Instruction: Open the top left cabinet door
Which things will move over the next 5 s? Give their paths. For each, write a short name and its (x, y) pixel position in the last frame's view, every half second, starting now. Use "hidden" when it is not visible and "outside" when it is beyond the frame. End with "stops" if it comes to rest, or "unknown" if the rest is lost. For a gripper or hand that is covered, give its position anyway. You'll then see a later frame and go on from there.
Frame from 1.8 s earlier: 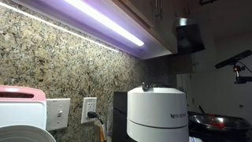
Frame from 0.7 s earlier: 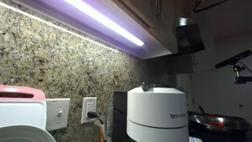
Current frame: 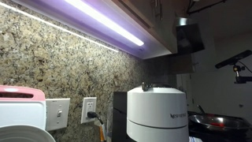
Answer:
wooden cabinet door: (143, 9) (143, 9) (143, 9) (143, 9) (143, 9) (145, 9) (147, 8) (154, 7) (166, 5) (177, 3) hidden

